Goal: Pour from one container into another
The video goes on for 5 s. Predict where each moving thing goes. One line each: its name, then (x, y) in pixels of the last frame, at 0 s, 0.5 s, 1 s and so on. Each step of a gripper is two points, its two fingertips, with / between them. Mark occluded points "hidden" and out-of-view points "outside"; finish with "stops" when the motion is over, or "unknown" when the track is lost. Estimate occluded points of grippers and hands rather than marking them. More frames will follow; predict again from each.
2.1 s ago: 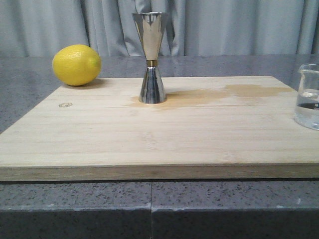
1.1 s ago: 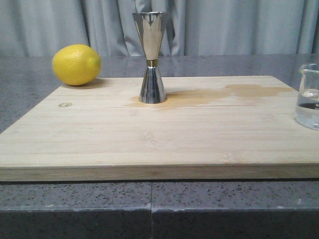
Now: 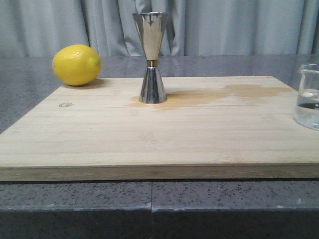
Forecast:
robot's left gripper: outside outside outside outside outside outside outside (63, 27)/(67, 22) (118, 50)/(123, 51) (163, 62)/(170, 65) (166, 63)/(172, 65)

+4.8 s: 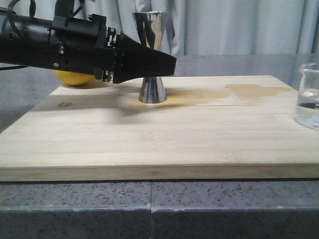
robot's right gripper: outside outside outside outside outside outside outside outside outside (318, 66)/outside (285, 90)/outside

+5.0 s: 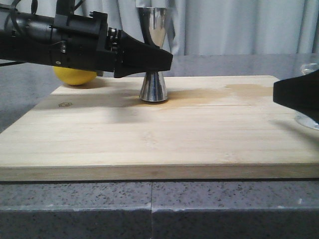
small glass beaker: (317, 97) (317, 96) (316, 95) (303, 69) (274, 34) (245, 0) hidden hidden hidden (183, 0) (181, 0)
robot's right gripper: (285, 90)/outside (282, 95)/(316, 89) (287, 94)/(311, 90) (277, 65)/(301, 62) (253, 17)/(275, 10) outside outside outside (176, 3)/outside (173, 17)/outside (171, 18)/outside

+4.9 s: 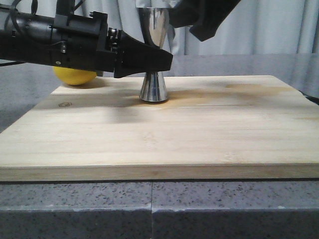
robot's right gripper: (172, 18)/outside (172, 21)/outside (174, 23)/outside (173, 15)/outside (174, 16)/outside (175, 17)/outside (175, 18)/outside (175, 18)/outside (174, 11)/outside stops

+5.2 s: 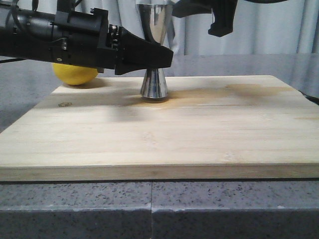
small glass beaker: (182, 0) (182, 0) (182, 0) (182, 0) hidden hidden hidden (269, 44) (268, 51) (267, 65) (268, 72)
robot's right gripper: (175, 12)/outside (175, 12)/outside (175, 13)/outside (175, 13)/outside (173, 9)/outside outside outside (252, 24)/(271, 21) (243, 66)/(260, 62) (241, 74)/(258, 70) (244, 80)/(263, 75)

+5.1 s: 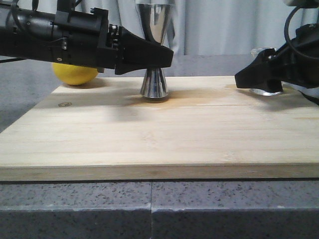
steel jigger: (155, 51) (155, 51) (155, 51) (154, 54) (151, 55) stops
robot's left gripper: (170, 56)/(171, 58) (170, 56)/(171, 58) (170, 56)/(171, 58) (167, 60)/(169, 62) (167, 60)/(169, 62) (165, 57)/(172, 63) (157, 56)/(167, 61) (131, 43)/(140, 48) (40, 11)/(49, 22) outside outside
robot's right gripper: (242, 80)/(264, 74) (248, 31)/(277, 24) outside outside outside outside outside outside outside outside outside

